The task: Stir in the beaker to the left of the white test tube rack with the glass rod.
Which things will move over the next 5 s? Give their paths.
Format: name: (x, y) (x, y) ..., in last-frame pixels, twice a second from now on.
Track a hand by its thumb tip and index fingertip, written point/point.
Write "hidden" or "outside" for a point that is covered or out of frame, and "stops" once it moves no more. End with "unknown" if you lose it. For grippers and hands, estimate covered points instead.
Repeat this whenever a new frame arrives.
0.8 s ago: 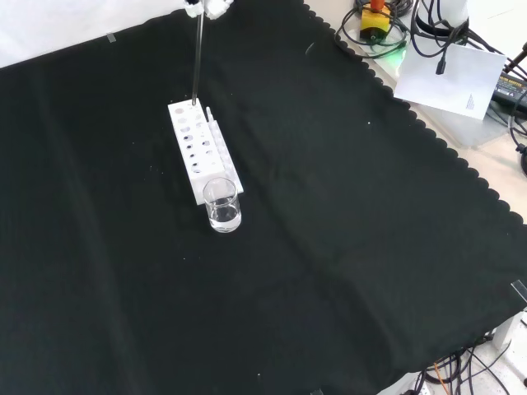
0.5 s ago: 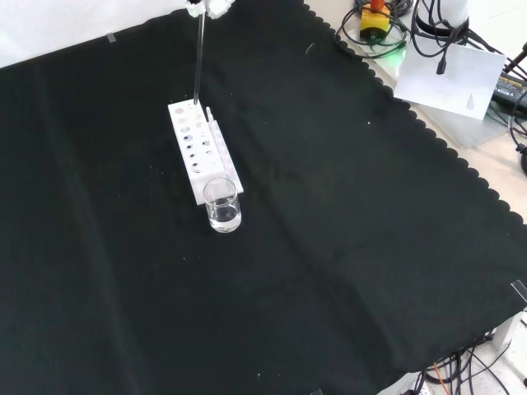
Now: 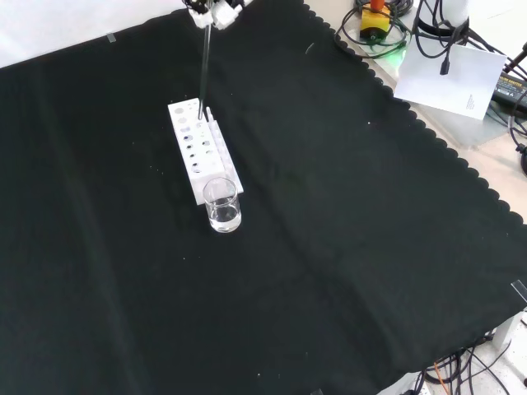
glass rod: (205, 67) (223, 103) (226, 127) (225, 142) (224, 158) (222, 174) (224, 185) (213, 185) (213, 171) (231, 175) (225, 180)
white five-fingered robot hand: (217, 24)/(204, 24) (234, 57)/(222, 60) (238, 81)/(226, 86) (235, 98)/(224, 103) (232, 114)/(221, 120) (229, 131)/(219, 137) (231, 145)/(222, 152) (219, 146)/(209, 154) (219, 131)/(209, 137) (240, 137)/(231, 143) (232, 140)/(222, 146)

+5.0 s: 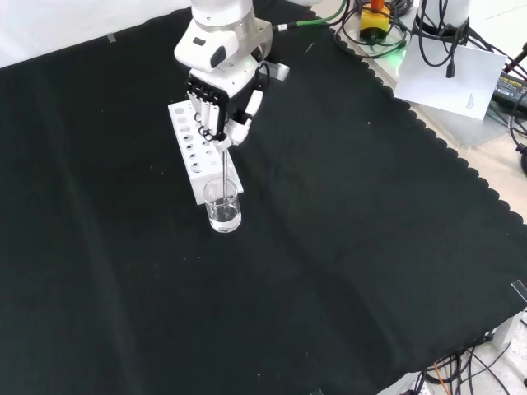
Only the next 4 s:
glass rod: (225, 180) (213, 175) (221, 175) (224, 182) (205, 176) (217, 171) (221, 173) (215, 177) (215, 172)
white five-fingered robot hand: (232, 140)/(222, 146) (218, 134)/(207, 140) (227, 134)/(217, 140) (231, 142)/(221, 149) (207, 136)/(196, 142) (222, 130)/(211, 137) (227, 131)/(216, 138) (221, 135)/(210, 142) (221, 130)/(210, 137)

